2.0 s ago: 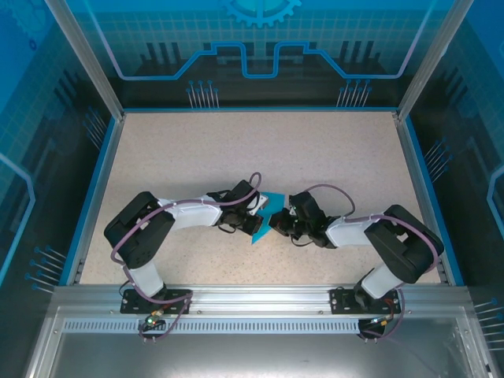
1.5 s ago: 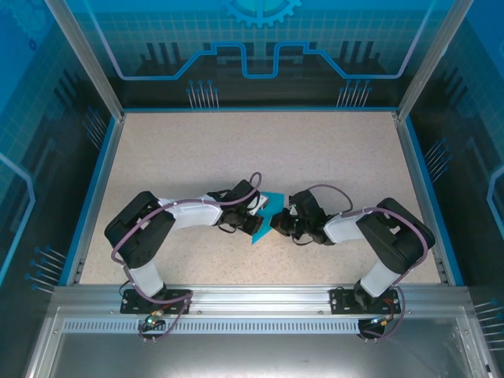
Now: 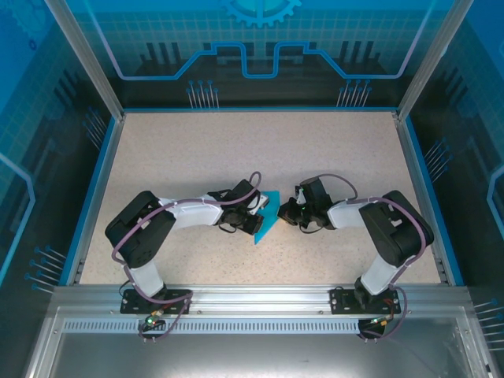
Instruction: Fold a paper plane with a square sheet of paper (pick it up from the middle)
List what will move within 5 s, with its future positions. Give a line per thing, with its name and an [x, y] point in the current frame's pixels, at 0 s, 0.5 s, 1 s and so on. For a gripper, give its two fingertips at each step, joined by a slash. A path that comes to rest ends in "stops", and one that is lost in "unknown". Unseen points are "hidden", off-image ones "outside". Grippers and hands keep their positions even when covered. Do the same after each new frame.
robot's left gripper: [257, 227]/[258, 228] [248, 215]/[259, 217] [258, 223]/[262, 223] [258, 220]/[261, 220] stops
robot's right gripper: [278, 215]/[279, 215] [276, 211]/[277, 212] [269, 220]/[270, 221] [269, 225]/[270, 225] [265, 226]/[266, 226] [251, 238]/[252, 239] [251, 239]/[251, 239] [250, 236]/[250, 236] [255, 234]/[255, 235] [258, 233]/[258, 233] [262, 226]/[263, 227]

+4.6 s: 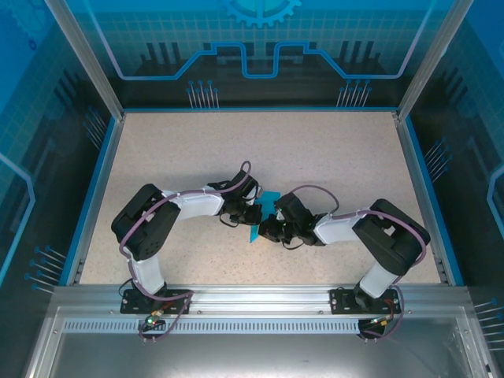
robot's left gripper: [257, 222]/[258, 222] [257, 221]/[258, 222] [257, 221]/[258, 222] [257, 221]/[258, 222] [256, 222]/[258, 222] [255, 220]/[258, 220] [253, 221]/[256, 221] [250, 218]/[257, 219] [246, 229]/[258, 231] [238, 227]/[247, 227] [246, 230]/[260, 233]
robot's right gripper: [259, 232]/[259, 232] [262, 227]/[263, 227] [268, 214]/[269, 215] [274, 212]/[275, 213] [275, 213]/[276, 214] [275, 208]/[283, 212] [271, 212]/[279, 217] [267, 211]/[273, 214] [263, 212]/[270, 214] [262, 216]/[268, 217] [266, 219]/[268, 220]

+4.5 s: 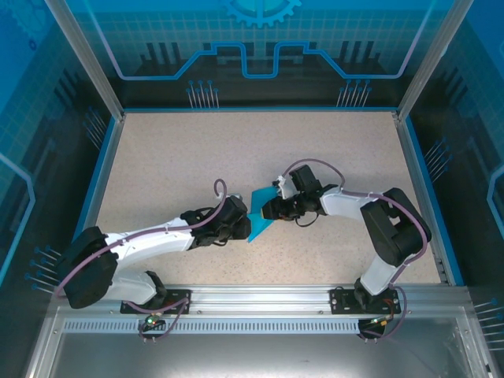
robot's left gripper: [238, 227]/[247, 227] [246, 230]/[260, 233] [253, 228]/[267, 233] [251, 229]/[260, 231] [252, 228]/[256, 229] [247, 231]/[252, 232] [248, 228]/[255, 229] [250, 229]/[252, 230] [248, 229]/[249, 229] [252, 227]/[252, 227] [251, 226]/[252, 226]
robot's right gripper: [262, 216]/[268, 217] [266, 219]/[269, 220] [264, 217]/[266, 218] [264, 217]/[265, 218] [262, 215]/[265, 216] [263, 215]/[265, 216] [263, 214]/[264, 215] [263, 214]/[264, 215] [267, 206]/[274, 208] [271, 212]/[277, 213] [261, 214]/[264, 215]

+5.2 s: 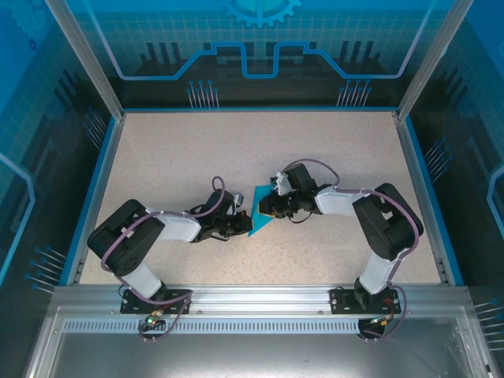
robot's right gripper: [258, 211]/[261, 212] [256, 208]/[259, 210] [257, 205]/[259, 207] [254, 207]/[257, 208] [256, 206]/[259, 208] [260, 197]/[263, 198] [256, 203]/[259, 204] stops

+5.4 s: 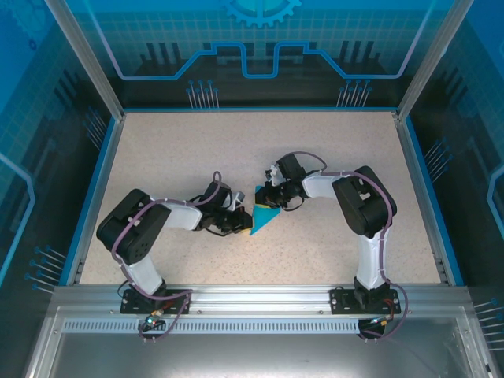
robot's left gripper: [253, 228]/[254, 227] [251, 232]/[253, 232] [251, 233]/[252, 233] [246, 238]/[250, 238] [256, 220]/[260, 219] [258, 228]/[261, 227] [256, 231]/[259, 230] [254, 238]/[257, 237] [244, 230]/[248, 229] [253, 221]/[256, 220] [255, 221]/[257, 220]

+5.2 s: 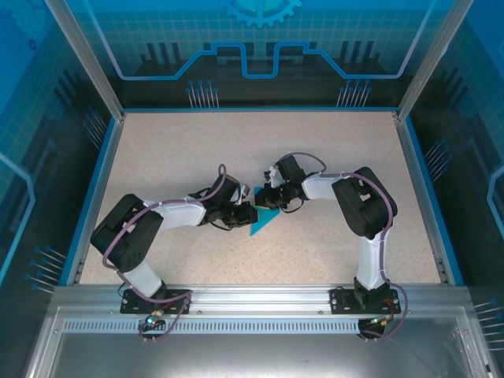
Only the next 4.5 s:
robot's right gripper: [255, 206]/[257, 207] [255, 206]/[257, 207] [261, 200]/[264, 201] [262, 210]/[264, 211] [260, 214]/[262, 215] [260, 213]/[262, 214] [259, 207]/[259, 207] [261, 207]/[262, 208] [263, 204]/[264, 204] [266, 197]/[267, 198]

